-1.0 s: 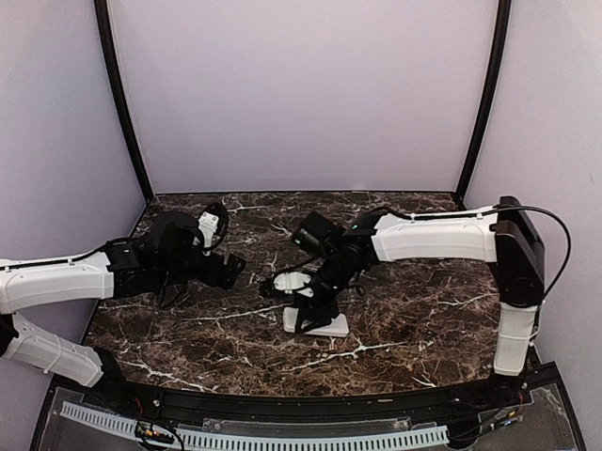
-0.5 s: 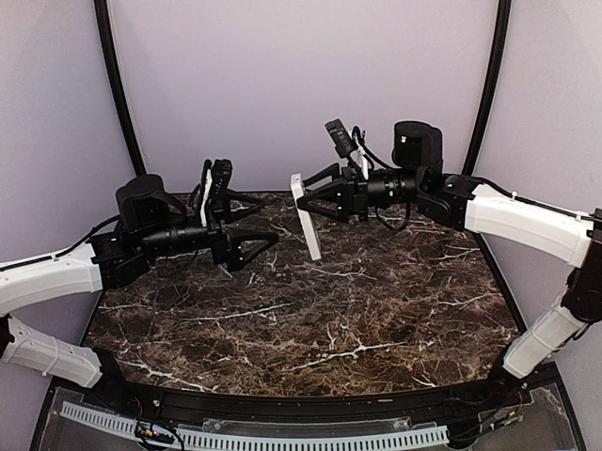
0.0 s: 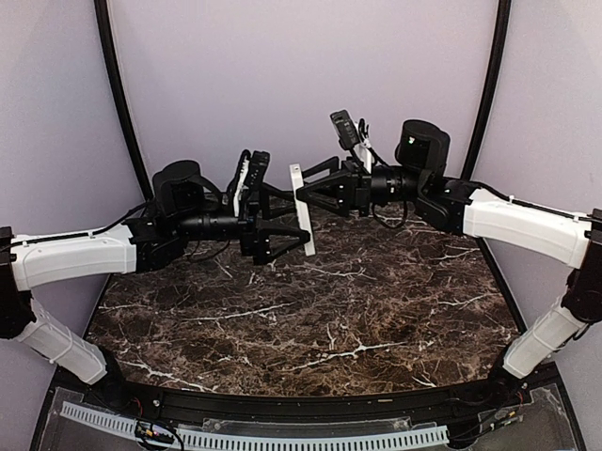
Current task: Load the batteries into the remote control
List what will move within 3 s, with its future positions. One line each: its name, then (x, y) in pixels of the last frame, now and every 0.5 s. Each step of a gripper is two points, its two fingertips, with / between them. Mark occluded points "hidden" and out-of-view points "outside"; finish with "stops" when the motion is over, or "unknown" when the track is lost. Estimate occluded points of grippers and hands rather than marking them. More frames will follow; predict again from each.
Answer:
white remote control: (302, 210) (302, 211) (297, 227) (278, 280) (275, 293) stops
robot's left gripper: (304, 205)/(308, 237) (307, 208)/(312, 224) (292, 221)/(308, 229) (267, 285)/(288, 287) (262, 298)/(288, 298) (252, 262)/(283, 263) (126, 232)/(158, 214)
robot's right gripper: (297, 193)/(294, 182) (296, 194)/(294, 182) (304, 180)/(322, 170) (324, 204)/(355, 199) (325, 209)/(356, 204) (353, 206)/(383, 205) (435, 229)/(461, 236)

